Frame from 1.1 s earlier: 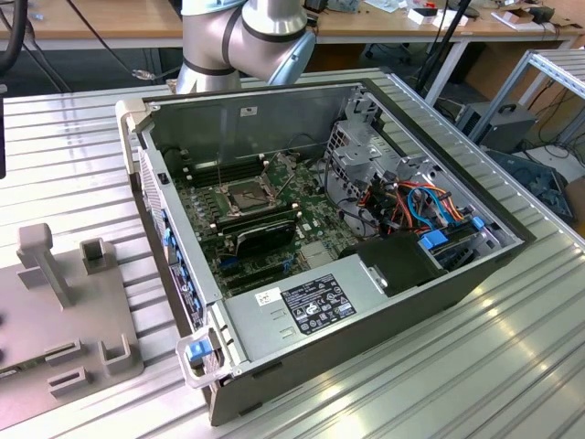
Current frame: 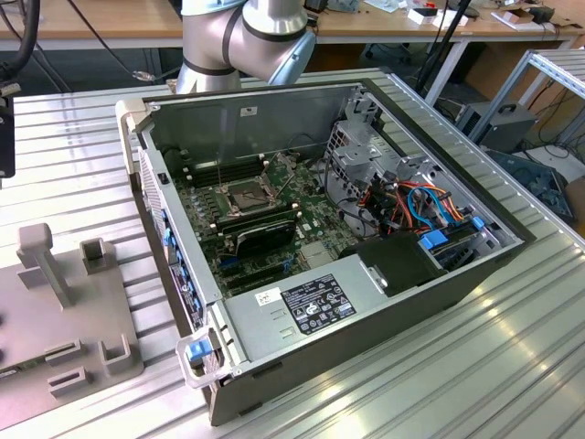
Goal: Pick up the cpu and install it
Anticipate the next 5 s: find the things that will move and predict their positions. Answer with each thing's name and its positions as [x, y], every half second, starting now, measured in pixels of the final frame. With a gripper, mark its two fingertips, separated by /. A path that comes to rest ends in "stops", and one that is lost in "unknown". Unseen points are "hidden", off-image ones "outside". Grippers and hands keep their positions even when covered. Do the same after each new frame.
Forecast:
gripper: outside outside outside outside [1, 215]/outside [9, 213]/outside [16, 212]/outside [17, 211]/outside [19, 211]/outside [25, 210]/outside [29, 209]/outside

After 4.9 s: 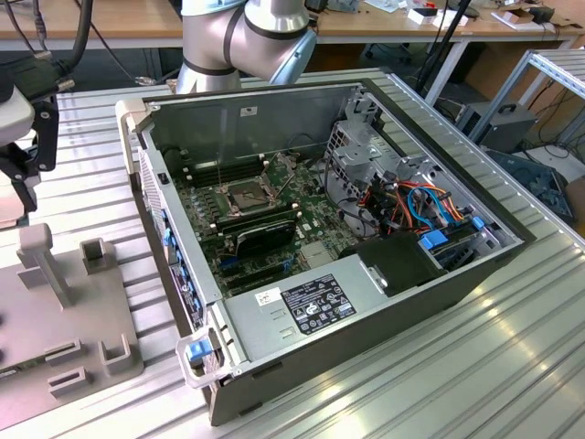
silver square CPU: [0, 210] [0, 210] [0, 210] [0, 209] [1, 209] [4, 209] [7, 208] [10, 207] [14, 207] [17, 206] [21, 205]
gripper: [29, 209]/outside [31, 208]/outside [33, 208]/outside [35, 208]/outside [35, 208]/outside [38, 207]/outside [41, 206]/outside [44, 206]/outside [45, 205]/outside [46, 205]/outside [52, 204]/outside

